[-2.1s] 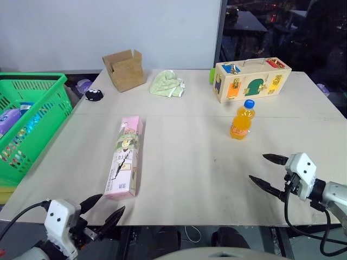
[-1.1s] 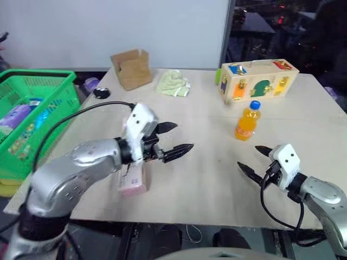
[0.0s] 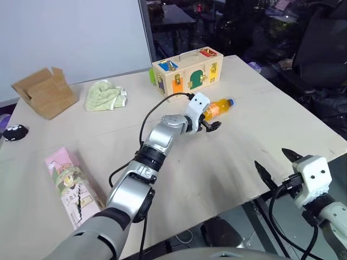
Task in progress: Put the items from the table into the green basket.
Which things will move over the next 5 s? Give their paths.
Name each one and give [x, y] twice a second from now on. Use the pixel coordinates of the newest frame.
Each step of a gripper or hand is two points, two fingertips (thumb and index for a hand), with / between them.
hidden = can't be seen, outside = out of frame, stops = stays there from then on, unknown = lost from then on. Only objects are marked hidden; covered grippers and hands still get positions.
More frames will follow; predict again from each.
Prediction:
orange soda bottle: [217, 109] [209, 109] [201, 109] [238, 115] [266, 121] [271, 121] [274, 123] [278, 125] [279, 123] [274, 121] [274, 123]
long pink box: [75, 191] [66, 198] [55, 206] [89, 179] [109, 164] [111, 161] [114, 160] [118, 157] [117, 158] [114, 161] [112, 161]
left gripper: [209, 112]/[221, 123] [191, 112]/[204, 123] [169, 112]/[183, 125] [161, 118]/[178, 134] [165, 124]/[183, 141] [173, 129]/[190, 149] [172, 130]/[190, 150] [172, 131]/[190, 151] [173, 132]/[191, 152] [176, 129]/[194, 149] [176, 132]/[194, 150]
right gripper: [281, 148]/[254, 160] [269, 129]/[245, 143] [253, 105]/[234, 122] [248, 100]/[237, 118] [257, 102]/[248, 118] [262, 107]/[255, 123] [263, 113]/[259, 128] [258, 108]/[254, 122] [248, 91]/[241, 108] [264, 80]/[255, 101] [273, 107]/[261, 113]

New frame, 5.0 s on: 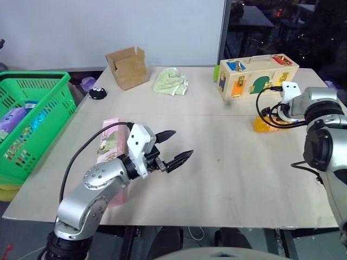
orange soda bottle: [274, 123] [275, 127] [272, 126] [269, 125] [266, 124] [270, 125] [274, 126] [261, 123] [224, 112] [196, 103] [183, 108]
long pink box: [112, 161] [110, 162] [106, 165] [104, 167] [101, 168] [106, 166] [111, 162] [112, 161] [111, 162] [115, 159] [116, 158]
left gripper: [176, 132]/[194, 150] [178, 130]/[196, 150] [180, 131]/[197, 151] [180, 132]/[197, 152] [181, 133]/[197, 153] [182, 133]/[199, 153] [184, 132]/[201, 154] [182, 130]/[199, 151] [177, 126]/[195, 143] [173, 120]/[192, 134] [174, 115]/[192, 123]
right gripper: [273, 107]/[261, 113] [292, 101]/[269, 112] [294, 94]/[272, 105] [292, 91]/[272, 104] [290, 88]/[273, 103] [283, 101]/[272, 118] [274, 112]/[271, 130] [256, 112]/[254, 127] [222, 99]/[216, 110] [195, 89]/[189, 96] [182, 95]/[176, 101]

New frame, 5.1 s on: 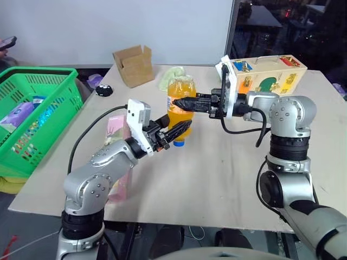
orange soda bottle: [181, 109] [90, 90] [12, 79] hidden hidden hidden hidden hidden hidden hidden hidden
long pink box: [117, 158] [115, 158] [117, 155] [115, 155] [108, 158] [111, 158] [116, 158] [117, 160] [113, 161] hidden hidden
left gripper: [175, 114]/[192, 121] [87, 95]/[103, 96] [12, 82]/[26, 79] outside [85, 114]/[88, 116] [100, 127]/[107, 131] [118, 140]/[128, 145] [122, 142]/[134, 147] [115, 149]/[127, 155] outside outside
right gripper: [180, 96]/[173, 102] [171, 92]/[162, 114] [156, 89]/[148, 124] [150, 91]/[142, 127] [169, 100]/[162, 133] [181, 109]/[175, 141] [185, 114]/[180, 145] [187, 113]/[181, 144] [188, 114]/[182, 144] [167, 109]/[161, 142] [146, 105]/[140, 140]
human hand: [2, 42]/[8, 51] outside [8, 33]/[16, 42] [14, 28]/[22, 36] outside outside [1, 40]/[5, 48] outside outside outside [19, 28]/[27, 36]

